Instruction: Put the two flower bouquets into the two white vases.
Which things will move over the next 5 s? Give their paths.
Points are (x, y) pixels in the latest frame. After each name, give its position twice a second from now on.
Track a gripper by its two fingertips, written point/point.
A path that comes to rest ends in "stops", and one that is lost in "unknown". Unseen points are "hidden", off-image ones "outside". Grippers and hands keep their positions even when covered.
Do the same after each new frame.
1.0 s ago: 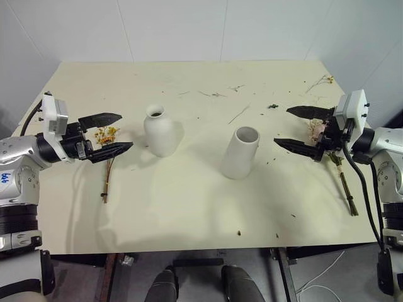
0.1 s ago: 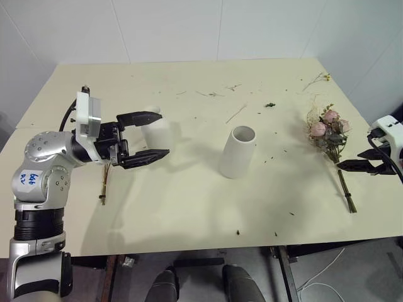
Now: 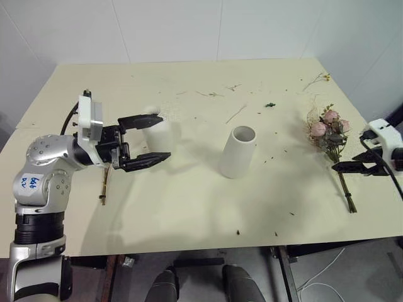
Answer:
pink rose bouquet: (331, 142) (329, 91) (327, 39) (304, 13) (277, 30) (246, 81) (255, 79) (256, 78) (259, 78) (264, 79) (264, 79)
small yellow dried flower bouquet: (108, 156) (108, 156) (108, 156) (108, 156) (108, 156) (108, 156) (108, 156) (108, 156) (110, 157) (112, 79) (133, 33)
left gripper: (164, 119)/(171, 154) (162, 115)/(170, 148) (160, 111)/(169, 143) (158, 106)/(168, 136) (160, 104)/(170, 135) (157, 103)/(169, 132) (77, 133)/(101, 147) (123, 169)/(129, 172) (115, 168)/(117, 171) (115, 105)/(117, 108) (139, 55)/(142, 58)
right gripper: (351, 158)/(331, 167) (333, 117)/(319, 124) (315, 77)/(307, 82) (281, 48)/(276, 52) (253, 80)/(247, 84) (264, 94)/(246, 112) (303, 113)/(291, 143) (271, 133)/(266, 170) (263, 139)/(261, 176) (264, 135)/(261, 172) (264, 131)/(258, 165)

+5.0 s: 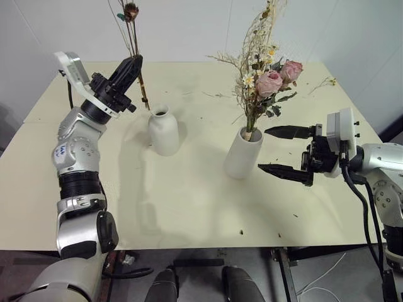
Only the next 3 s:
small yellow dried flower bouquet: (133, 33) (137, 30) (142, 28) (149, 36) (155, 60) (160, 83) (162, 92)
left gripper: (139, 55)/(142, 58) (143, 53)/(147, 55) (147, 50)/(151, 52) (154, 56)/(157, 59) (138, 79)/(146, 93) (122, 103)/(135, 128) (117, 125)/(128, 154)
right gripper: (264, 131)/(258, 165) (266, 130)/(258, 164) (268, 129)/(258, 162) (269, 128)/(258, 160) (275, 128)/(263, 160) (280, 127)/(269, 159) (285, 124)/(274, 155)

